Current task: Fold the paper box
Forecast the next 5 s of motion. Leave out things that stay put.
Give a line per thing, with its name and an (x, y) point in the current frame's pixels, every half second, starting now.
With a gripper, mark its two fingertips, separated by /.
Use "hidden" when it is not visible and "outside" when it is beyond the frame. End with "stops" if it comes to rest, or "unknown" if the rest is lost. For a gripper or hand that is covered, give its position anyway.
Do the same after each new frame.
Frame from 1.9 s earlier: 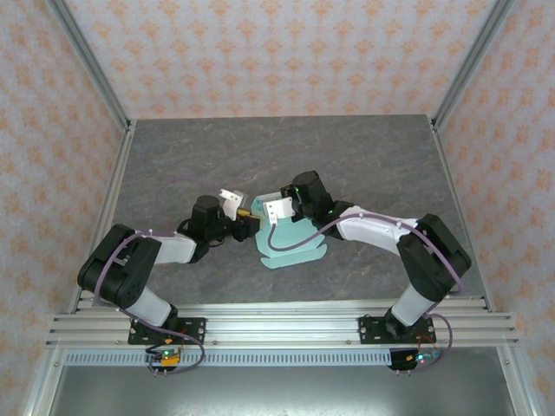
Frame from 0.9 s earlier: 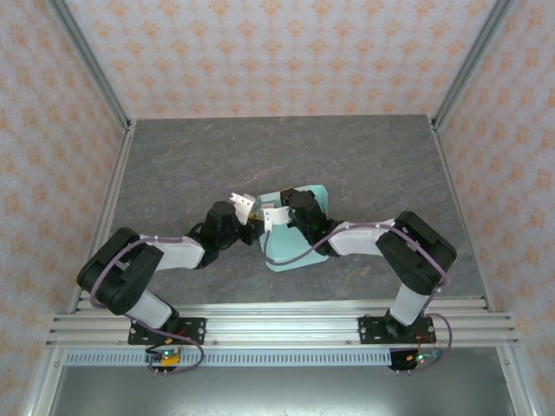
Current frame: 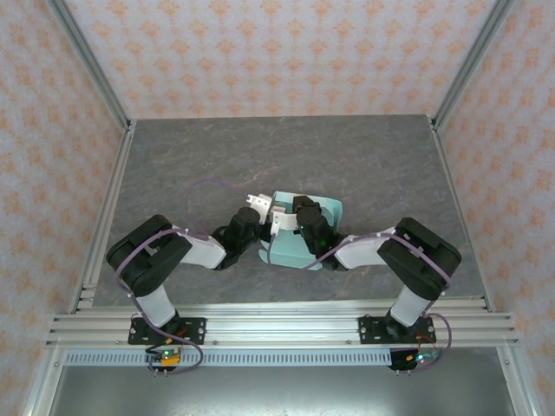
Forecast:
mint green paper box: (301, 231) (302, 232) (302, 232) (303, 231) (305, 230) (304, 232) (305, 235) (302, 236) (296, 233) (281, 216) (275, 212)
robot's left gripper: (271, 212)/(275, 214) (281, 209)/(281, 209) (283, 208)/(283, 208) (285, 207)/(285, 207) (280, 205)/(288, 209) (285, 198)/(294, 202) (291, 203)/(292, 204) (280, 207)/(288, 211) (280, 208)/(280, 208) (261, 195)/(261, 195) (257, 195)/(257, 195)
robot's right gripper: (295, 199)/(295, 197) (289, 211)/(290, 203) (310, 207)/(320, 191) (296, 190)/(309, 186) (293, 195)/(303, 194) (292, 198)/(302, 197) (296, 199)/(307, 199) (296, 203)/(306, 204) (293, 203)/(304, 205) (318, 188)/(333, 182) (316, 203)/(326, 193)

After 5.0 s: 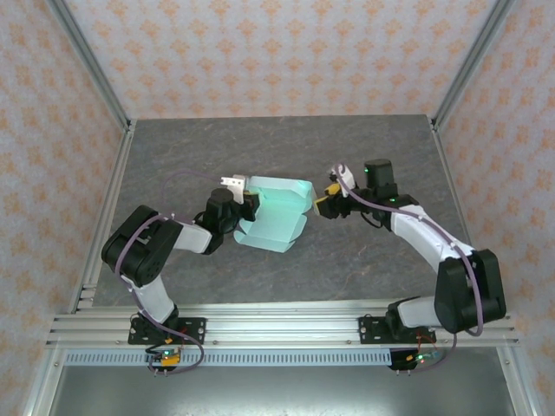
mint green paper box: (275, 212) (273, 213) (277, 211) (277, 207) (275, 206) (271, 203) (274, 201) (274, 201) (274, 201) (275, 196) (277, 203)
robot's left gripper: (257, 195)/(257, 195) (260, 197)/(260, 197) (257, 201)/(258, 201) (255, 200)/(255, 200) (247, 201)/(248, 201) (244, 199)/(244, 199) (245, 199)/(245, 199) (244, 200)/(244, 200) (245, 197)/(245, 197) (246, 188)/(246, 188) (252, 189)/(253, 189)
robot's right gripper: (316, 203)/(326, 193) (297, 205)/(304, 198) (293, 191)/(304, 185) (295, 174)/(298, 173) (289, 176)/(294, 174) (293, 176)/(314, 166) (282, 170)/(296, 162) (280, 162)/(282, 161) (285, 171)/(299, 163) (301, 182)/(316, 165) (298, 191)/(309, 173)

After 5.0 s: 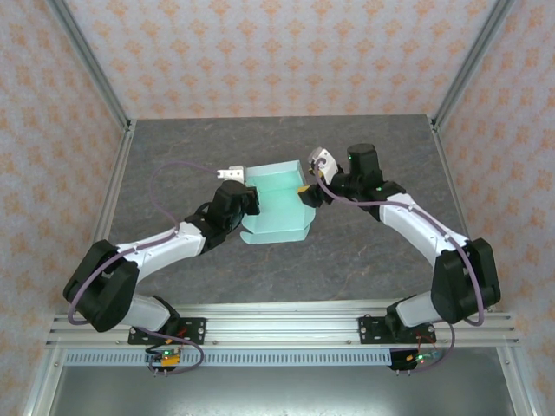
mint green paper box: (277, 203) (280, 207) (277, 197) (275, 184) (274, 171) (290, 159) (292, 194) (293, 205) (294, 207) (298, 186) (304, 174)
robot's left gripper: (252, 189)/(253, 189) (259, 188)/(259, 188) (253, 183)/(253, 183) (248, 183)/(248, 183) (251, 176)/(251, 176) (237, 185)/(254, 165) (235, 166)/(260, 164) (261, 193)/(279, 197) (267, 199)/(275, 200) (268, 184)/(276, 180) (273, 176)/(280, 172)
robot's right gripper: (298, 191)/(309, 173) (299, 195)/(303, 185) (301, 190)/(314, 175) (299, 180)/(315, 187) (284, 186)/(288, 188) (307, 178)/(308, 178) (324, 194)/(324, 193) (324, 199)/(324, 198) (320, 204)/(326, 192) (337, 196)/(354, 196) (312, 199)/(320, 205)

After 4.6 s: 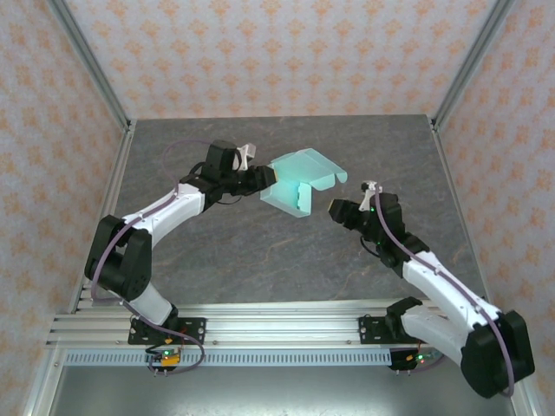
mint green paper box: (299, 180) (305, 173) (310, 166) (313, 170) (317, 171) (316, 163) (315, 157) (316, 155) (316, 155) (317, 156) (309, 152)
robot's left gripper: (269, 182)/(277, 179) (274, 176)/(281, 172) (277, 176)/(284, 172) (280, 179)/(287, 174) (284, 181)/(291, 177) (286, 173)/(291, 166) (283, 166)/(290, 163) (284, 169)/(291, 167) (285, 170)/(291, 167) (285, 169)/(291, 166) (280, 166)/(285, 159)
robot's right gripper: (333, 203)/(346, 206) (309, 192)/(316, 199) (309, 190)/(316, 193) (313, 193)/(319, 194) (314, 193)/(326, 195) (332, 172)/(345, 187) (331, 178)/(347, 181) (323, 175)/(338, 178) (321, 175)/(333, 177) (323, 173)/(331, 174) (341, 160)/(355, 176)

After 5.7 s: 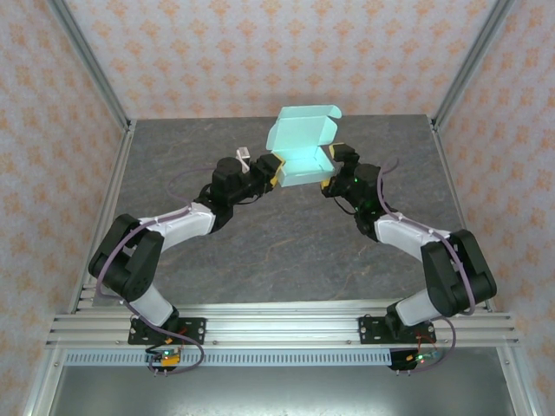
mint green paper box: (304, 146) (303, 143) (303, 142) (302, 143) (301, 146) (304, 165) (304, 181) (294, 186) (293, 186) (287, 187) (280, 185)
robot's left gripper: (281, 170)/(283, 161) (281, 166)/(283, 157) (281, 166)/(283, 157) (281, 167)/(282, 158) (280, 168)/(282, 160) (282, 184)/(287, 178) (276, 199)/(289, 189) (259, 196)/(280, 188) (247, 177)/(270, 175) (255, 178)/(266, 178) (254, 179)/(272, 178)
robot's right gripper: (331, 147)/(324, 172) (332, 148)/(325, 169) (328, 143)/(322, 163) (324, 149)/(321, 161) (325, 149)/(322, 164) (353, 159)/(359, 177) (344, 171)/(362, 175) (321, 179)/(337, 172) (313, 169)/(323, 164) (310, 174)/(314, 173) (307, 180)/(310, 179)

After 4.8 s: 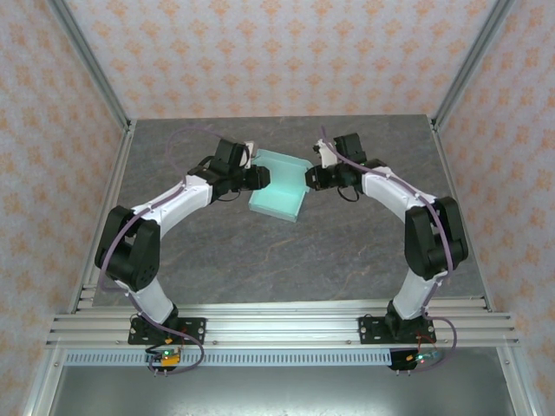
mint green paper box: (280, 185) (280, 186) (281, 185) (281, 185) (281, 182) (282, 181) (280, 191) (281, 204) (283, 208) stops
robot's left gripper: (258, 178)/(268, 177) (243, 164)/(267, 168) (251, 165)/(264, 168) (244, 162)/(265, 167) (257, 163)/(268, 167) (260, 168)/(267, 170) (258, 187)/(265, 188) (255, 195)/(264, 196) (250, 200)/(261, 202) (215, 148)/(240, 135) (241, 185)/(259, 168)
robot's right gripper: (306, 179)/(310, 179) (304, 174)/(314, 172) (304, 173)/(310, 172) (304, 172)/(310, 172) (304, 171)/(308, 171) (305, 170)/(308, 170) (301, 183)/(304, 183) (295, 191)/(306, 192) (307, 197)/(319, 206) (329, 183)/(339, 209) (307, 179)/(314, 200)

